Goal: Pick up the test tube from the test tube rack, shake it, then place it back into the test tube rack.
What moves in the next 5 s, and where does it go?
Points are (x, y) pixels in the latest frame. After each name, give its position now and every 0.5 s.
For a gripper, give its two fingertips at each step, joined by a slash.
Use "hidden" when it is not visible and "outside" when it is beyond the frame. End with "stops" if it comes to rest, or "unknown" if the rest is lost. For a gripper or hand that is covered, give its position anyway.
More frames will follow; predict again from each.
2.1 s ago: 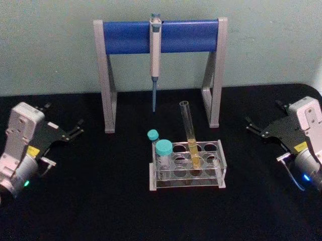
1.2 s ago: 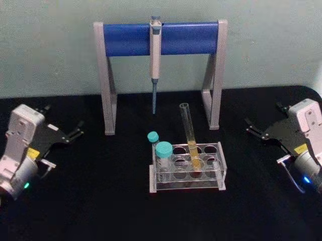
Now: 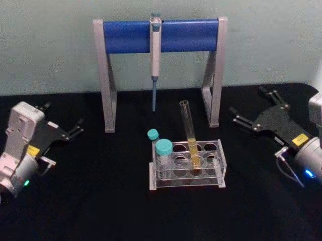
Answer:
glass test tube with yellow liquid: (191, 137) (191, 137) (191, 137) (191, 137) (191, 137) (191, 137) (191, 137) (191, 137) (191, 138) (191, 135) (198, 113)
robot's right gripper: (231, 114)/(258, 94) (195, 129)/(217, 105) (181, 132)/(203, 110) (179, 132)/(200, 112) (179, 133)/(199, 114) (179, 133)/(200, 113) (181, 130)/(197, 115) (186, 126)/(193, 119) (187, 125)/(192, 120) (187, 125)/(192, 120) (196, 101)/(201, 96)

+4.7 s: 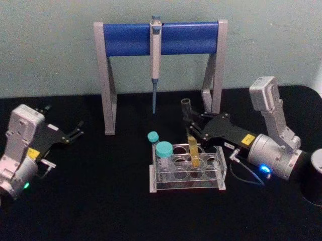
glass test tube with yellow liquid: (191, 133) (203, 99) (203, 94) (203, 88) (211, 91) (221, 96) (218, 93) (207, 85) (215, 105) (219, 95) (203, 80)
robot's right gripper: (188, 119)/(193, 115) (201, 88)/(206, 84) (206, 79)/(212, 75) (205, 78)/(211, 74) (200, 90)/(204, 85) (219, 97)/(224, 91) (217, 73)/(224, 68) (210, 72)/(215, 69) (216, 92)/(221, 88) (216, 82)/(221, 77) (203, 68)/(208, 64)

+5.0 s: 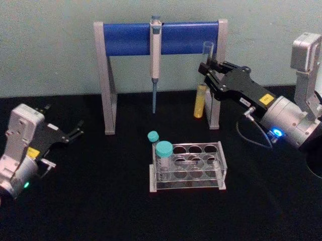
glass test tube with yellow liquid: (203, 80) (209, 83) (215, 87) (211, 86) (200, 89) (206, 98) (212, 93) (205, 90) (203, 94) (203, 103) (199, 113)
robot's right gripper: (203, 68)/(208, 64) (196, 86)/(200, 82) (215, 92)/(219, 86) (210, 73)/(216, 68) (197, 78)/(202, 74) (209, 92)/(214, 87) (213, 78)/(218, 74) (203, 81)/(208, 76) (204, 83)/(209, 78) (203, 92)/(208, 87) (199, 103)/(203, 98)

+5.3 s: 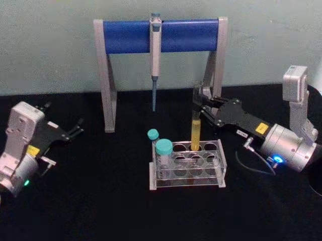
glass test tube with yellow liquid: (197, 116) (195, 123) (194, 130) (193, 133) (193, 134) (193, 136) stops
robot's right gripper: (196, 108)/(200, 103) (193, 116)/(197, 111) (192, 122)/(196, 117) (191, 125)/(195, 120) (191, 127)/(196, 122) (191, 127)/(195, 122) (191, 126)/(196, 122) (189, 128)/(196, 119) (185, 133)/(200, 115) (184, 134)/(202, 114) (184, 134)/(202, 113)

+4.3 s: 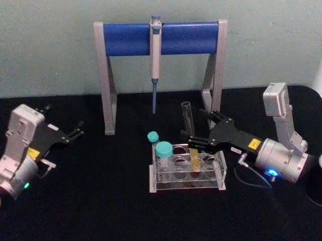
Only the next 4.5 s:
robot's right gripper: (184, 134)/(202, 114) (184, 134)/(202, 114) (194, 110)/(215, 90) (230, 86)/(262, 76) (234, 122)/(264, 113) stops

